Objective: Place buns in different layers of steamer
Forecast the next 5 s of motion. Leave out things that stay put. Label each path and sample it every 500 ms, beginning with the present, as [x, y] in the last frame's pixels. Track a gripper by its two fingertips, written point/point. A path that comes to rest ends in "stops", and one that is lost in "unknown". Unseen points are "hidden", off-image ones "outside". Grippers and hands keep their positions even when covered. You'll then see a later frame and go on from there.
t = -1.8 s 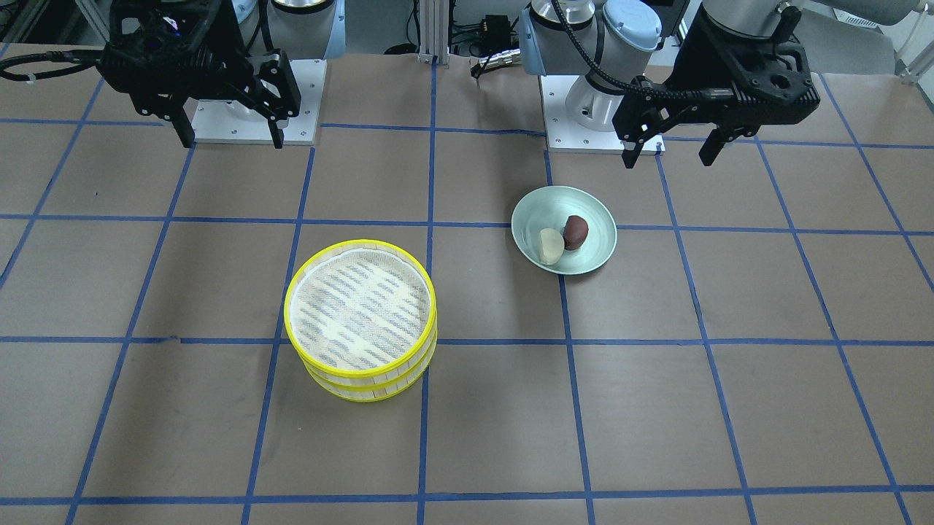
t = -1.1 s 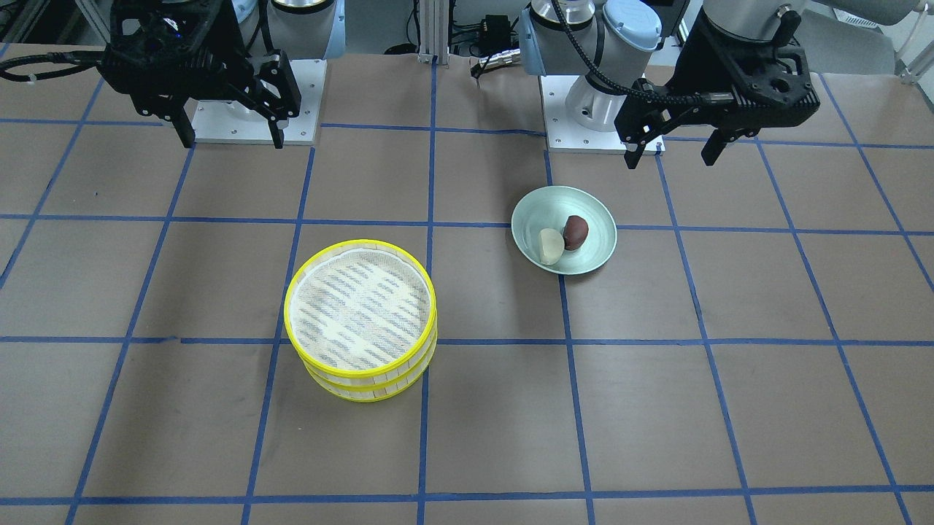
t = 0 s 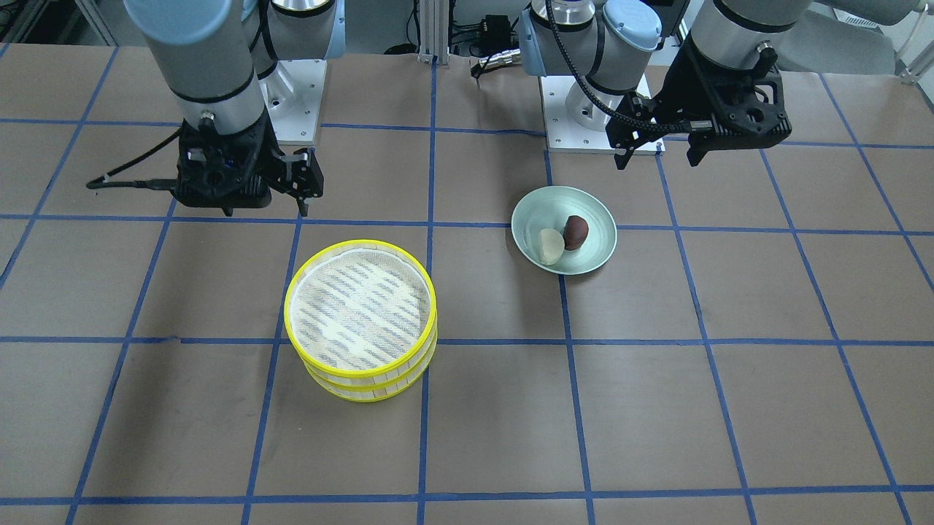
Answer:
yellow-rimmed steamer layer: [360, 312] [360, 312] [360, 311] [359, 309] [358, 307] [353, 305] [319, 305] [269, 306] [234, 306] [227, 304] [220, 302]
robot's left gripper: [686, 162]/[620, 166] [677, 165]/[613, 168] [643, 179]/[586, 182] [608, 192]/[555, 193] [589, 212]/[543, 212] [579, 238]/[535, 238] [572, 251]/[531, 252] [556, 251]/[548, 252] [569, 262]/[564, 263] [542, 290]/[538, 290] [454, 317]/[450, 318]
robot's right gripper: [304, 213]/[236, 213] [321, 277]/[263, 277] [317, 296]/[282, 295] [300, 297]/[295, 297] [294, 296]/[288, 295] [297, 289]/[293, 289] [260, 295]/[255, 294] [208, 294]/[203, 294] [162, 294]/[156, 294] [150, 296]/[144, 296] [151, 296]/[146, 297]

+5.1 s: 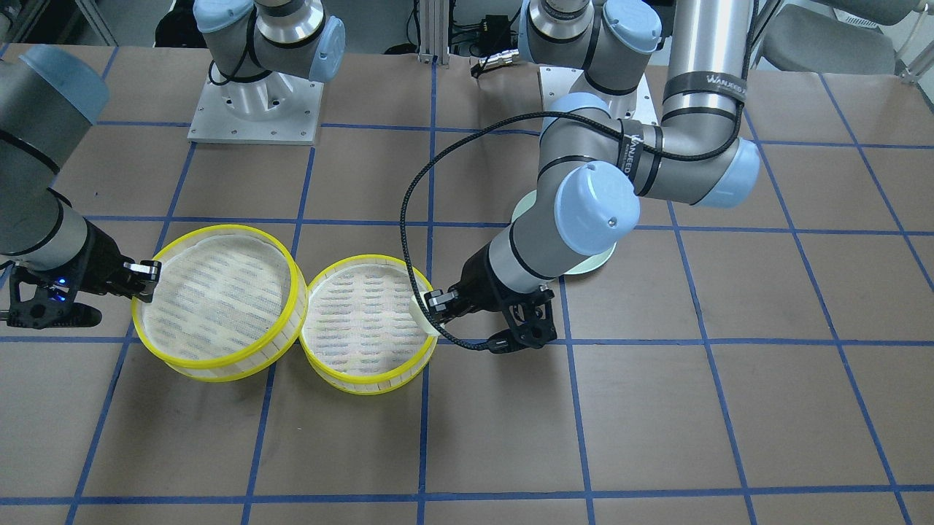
yellow-rimmed steamer layer: [219, 302] [219, 302] [232, 300] [256, 296] [282, 294] [314, 297] [345, 300] [362, 302] stops
brown bun: hidden [575, 232] hidden hidden hidden hidden hidden [575, 232] hidden hidden [582, 250]
robot's left gripper: [440, 319]/[436, 320] [402, 332]/[397, 333] [426, 323]/[380, 334] [497, 319]/[441, 324] [603, 282]/[545, 278] [624, 244]/[574, 233] [611, 231]/[564, 219] [603, 232]/[558, 221] [599, 235]/[556, 224] [591, 235]/[560, 230] [588, 251]/[579, 251]
robot's right gripper: [151, 296]/[146, 297] [152, 296]/[147, 296] [154, 296]/[148, 296] [170, 289]/[165, 289] [227, 284]/[222, 284] [285, 278]/[280, 278] [297, 284]/[292, 284] [297, 286]/[293, 285] [298, 287]/[293, 286] [299, 288]/[294, 287] [314, 286]/[284, 283]

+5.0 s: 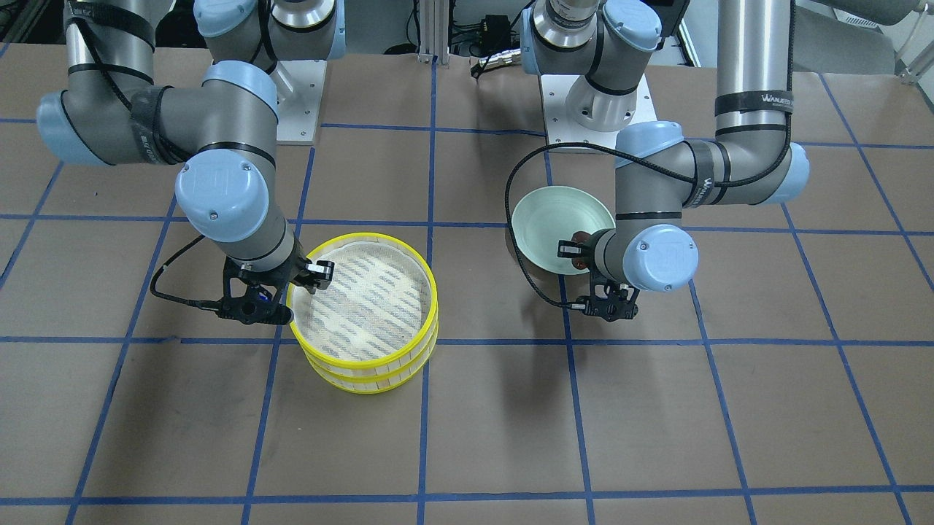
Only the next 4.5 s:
brown bun: [581, 248] [590, 274] [523, 280] [444, 284] [419, 295] [401, 306] [392, 307] stops
robot's left gripper: [588, 250]/[578, 249] [597, 268]/[589, 268] [549, 287]/[544, 288] [450, 286]/[444, 287] [394, 280]/[388, 281] [399, 280]/[360, 281] [427, 281]/[367, 282] [556, 280]/[488, 276] [677, 209]/[603, 211] [707, 169]/[634, 170]
robot's right gripper: [312, 286]/[286, 283] [313, 281]/[253, 275] [283, 206]/[211, 199] [258, 152]/[176, 144] [259, 148]/[179, 140] [258, 156]/[178, 148] [249, 171]/[168, 162] stops

